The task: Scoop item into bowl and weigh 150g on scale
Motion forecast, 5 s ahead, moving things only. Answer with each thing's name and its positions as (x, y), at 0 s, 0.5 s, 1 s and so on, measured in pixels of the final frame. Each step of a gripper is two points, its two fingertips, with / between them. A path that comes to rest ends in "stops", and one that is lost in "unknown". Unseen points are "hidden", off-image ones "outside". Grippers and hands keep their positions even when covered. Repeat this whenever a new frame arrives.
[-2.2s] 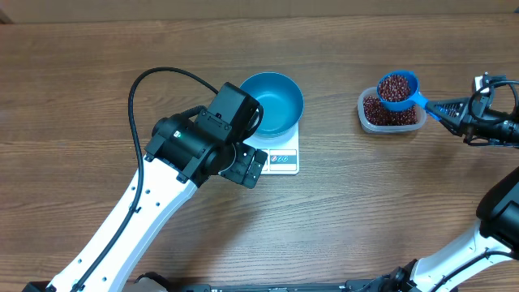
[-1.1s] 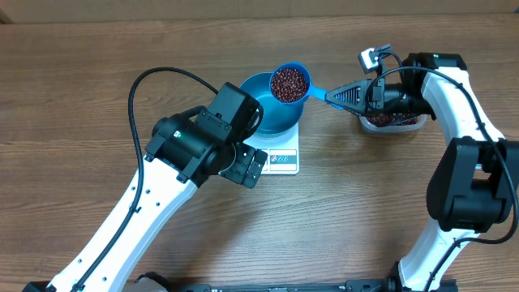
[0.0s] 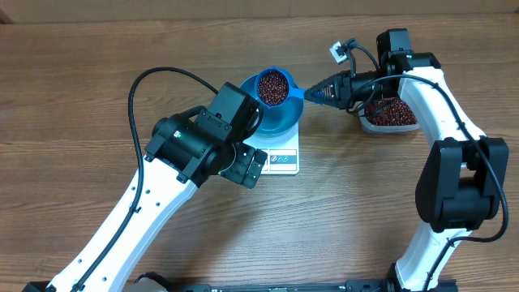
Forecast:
blue measuring scoop: (280, 88) (277, 85) (278, 84) (282, 81) (284, 78) (283, 77) (282, 80) (279, 84) stops
robot's right gripper: (307, 95)/(307, 95) (306, 91)/(306, 90) (305, 87)/(305, 87) (309, 82)/(309, 82) (308, 82)/(308, 82) (310, 79)/(310, 79) (304, 87)/(304, 87) (297, 91)/(297, 91) stops

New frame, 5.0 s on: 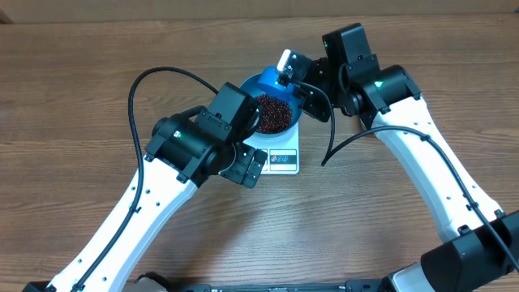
blue measuring scoop: (277, 84) (298, 71) (408, 49) hidden (398, 114) (392, 114) (385, 115) (382, 114) (384, 109) stops
robot's right gripper: (297, 92)/(297, 92) (305, 77)/(305, 77) (414, 67)/(414, 67) (411, 99)/(411, 99) (397, 108)/(397, 108) (381, 112)/(381, 112) (380, 118)/(380, 118) (370, 119)/(370, 119) (378, 116)/(378, 116) (388, 113)/(388, 113) (395, 113)/(395, 113)

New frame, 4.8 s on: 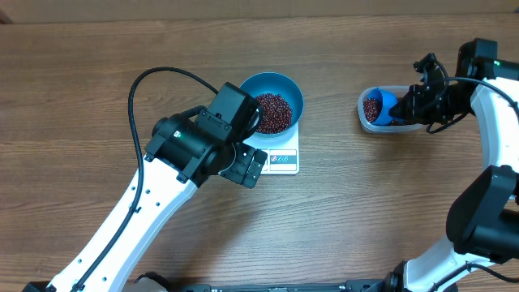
blue measuring scoop: (387, 107) (387, 106) (392, 100) (398, 94) (369, 84) (294, 81) (283, 88) (283, 88) (282, 88) (279, 86) (280, 82)
robot's right gripper: (392, 113)/(392, 113) (400, 112)/(400, 112) (421, 110)/(421, 110) (428, 106)/(428, 106) (390, 101)/(390, 101) (305, 88)/(305, 88) (300, 93)/(300, 93) (301, 93)/(301, 93) (299, 93)/(299, 93) (298, 95)/(298, 95) (297, 90)/(297, 90)

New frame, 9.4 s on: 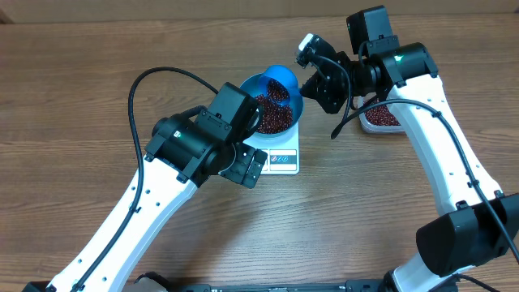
blue measuring scoop: (283, 85) (283, 85) (283, 86) (283, 86) (283, 90) (283, 90) (289, 82) (292, 78) (293, 78) (291, 83) (288, 87)
robot's right gripper: (304, 91)/(304, 91) (304, 91)/(304, 91) (304, 92)/(304, 92) (304, 92)/(304, 92) (305, 95)/(305, 95) (305, 95)/(305, 95) (316, 87)/(316, 87) (324, 83)/(324, 83) (324, 83)/(324, 83) (311, 93)/(311, 93) (312, 93)/(312, 93)

